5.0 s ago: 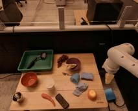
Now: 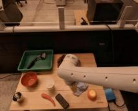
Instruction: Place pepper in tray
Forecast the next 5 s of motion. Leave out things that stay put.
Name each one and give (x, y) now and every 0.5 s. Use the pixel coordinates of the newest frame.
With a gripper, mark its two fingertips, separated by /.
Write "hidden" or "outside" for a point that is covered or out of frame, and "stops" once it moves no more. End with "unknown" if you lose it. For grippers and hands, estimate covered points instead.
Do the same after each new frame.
white cup: (50, 84) (51, 84) (52, 83) (53, 83) (53, 83) (54, 82) (55, 82) (56, 82) (57, 82) (58, 81) (58, 83)
robot's right gripper: (74, 91)/(64, 77) (71, 92)/(60, 79) (67, 93)/(55, 81) (64, 95)/(52, 83) (63, 97)/(51, 85) (62, 98)/(50, 87) (61, 99)/(49, 87) (62, 99)/(50, 88) (61, 100)/(49, 89) (59, 100)/(47, 89) (58, 100)/(47, 89)

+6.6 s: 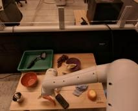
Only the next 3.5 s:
red chili pepper: (49, 99) (49, 98) (48, 98) (48, 97) (47, 97) (46, 96) (46, 96) (45, 96)
white cup: (57, 87) (57, 86) (57, 86) (57, 85) (57, 85) (57, 84) stops
robot's right gripper: (53, 96)/(36, 98) (53, 96)/(37, 100) (52, 97)/(38, 100) (48, 98)/(44, 99) (47, 99)/(46, 99) (47, 96)/(46, 96) (47, 94)/(44, 95) (44, 93)/(42, 93)

